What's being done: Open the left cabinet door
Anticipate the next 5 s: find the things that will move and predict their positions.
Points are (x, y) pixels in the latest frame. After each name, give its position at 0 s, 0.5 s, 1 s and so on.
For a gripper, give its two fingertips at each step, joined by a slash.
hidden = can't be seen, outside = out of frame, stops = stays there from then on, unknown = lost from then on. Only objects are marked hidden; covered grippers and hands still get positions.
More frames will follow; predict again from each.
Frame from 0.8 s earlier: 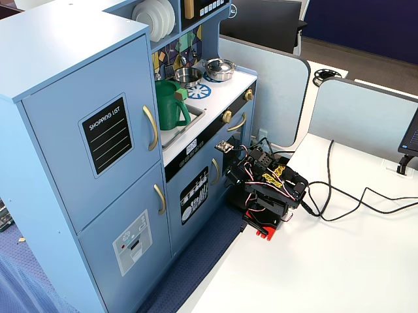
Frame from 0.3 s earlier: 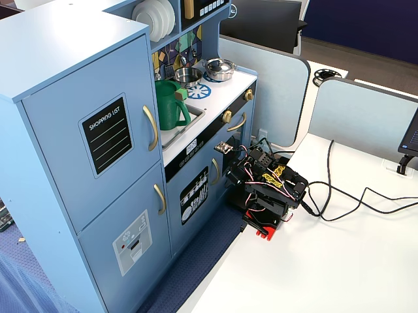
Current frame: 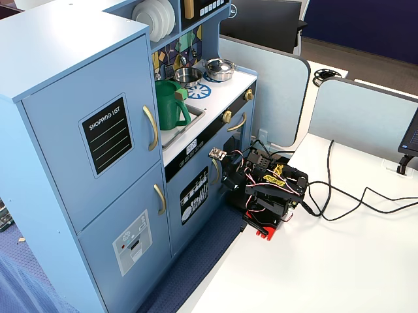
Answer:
blue cabinet door with shopping list: (101, 130) (101, 130) (101, 130) (101, 130) (104, 132) (108, 135) (113, 138) (118, 143) (123, 149) (125, 154) (127, 158)
black robot gripper: (218, 192)/(220, 194) (196, 167)/(196, 170) (173, 142)/(172, 149) (158, 131)/(156, 143) (164, 127)/(162, 139) (181, 121)/(179, 133) (193, 120)/(191, 131) (182, 138)/(181, 149) (178, 159)/(178, 171) (182, 151)/(182, 160) (192, 151)/(193, 157)

